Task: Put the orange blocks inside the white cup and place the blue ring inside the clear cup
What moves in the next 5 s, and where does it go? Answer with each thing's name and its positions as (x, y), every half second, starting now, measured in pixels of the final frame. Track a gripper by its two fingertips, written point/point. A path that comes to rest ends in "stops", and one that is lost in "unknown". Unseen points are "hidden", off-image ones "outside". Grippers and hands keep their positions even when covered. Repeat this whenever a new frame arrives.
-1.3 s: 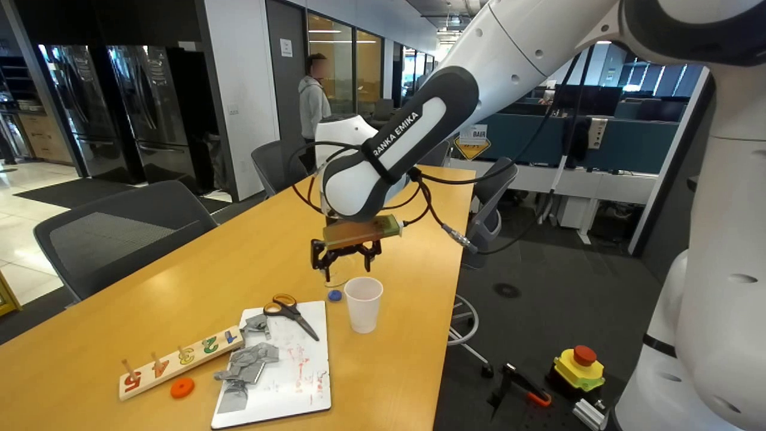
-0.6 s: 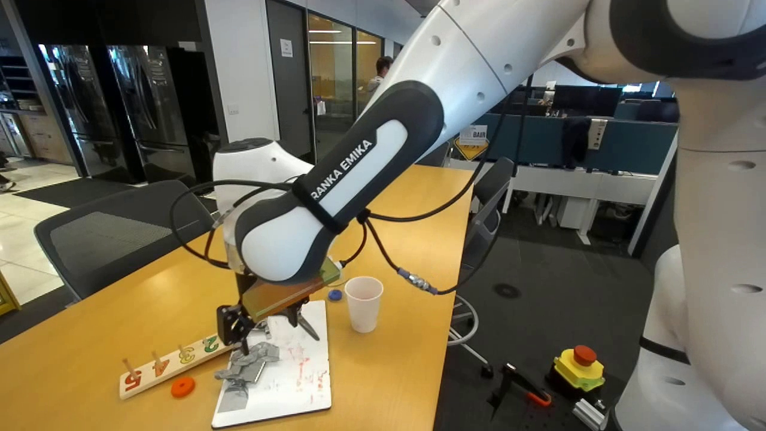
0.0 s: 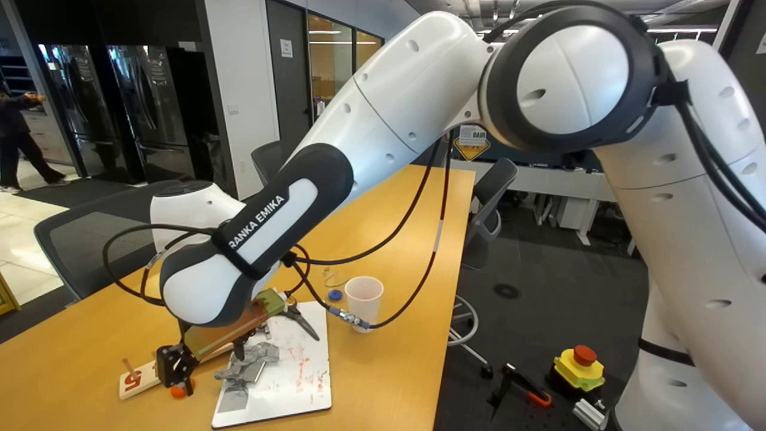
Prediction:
orange ring block: (182, 387) (182, 387) (182, 387) (182, 387) (182, 387) (182, 387) (183, 384) (185, 382) (191, 366) (213, 335) (285, 290)
gripper: (238, 357)/(191, 389) (222, 359)/(175, 390) (213, 361)/(166, 392) (207, 363)/(159, 394) (207, 361)/(160, 392) (209, 362)/(162, 393) (211, 365)/(164, 397) (201, 373)/(177, 390) (198, 370)/(177, 384) (223, 326)/(203, 338) (296, 285)/(280, 294)

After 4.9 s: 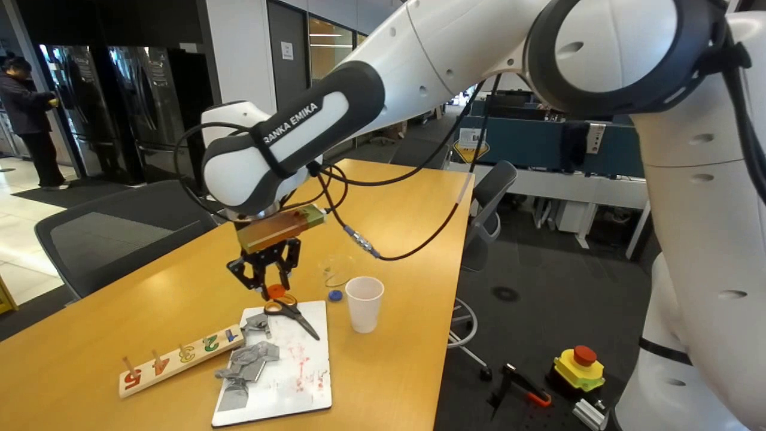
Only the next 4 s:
orange ring block: (275, 291) (335, 285) (355, 287) (360, 286) hidden hidden hidden hidden hidden
gripper: (286, 287)/(269, 296) (349, 282)/(334, 290) (363, 285)/(348, 292) (368, 283)/(354, 290) (374, 283)/(358, 290) (391, 266)/(358, 278) (415, 261)/(381, 273) (459, 234)/(428, 248) (506, 222)/(485, 241)

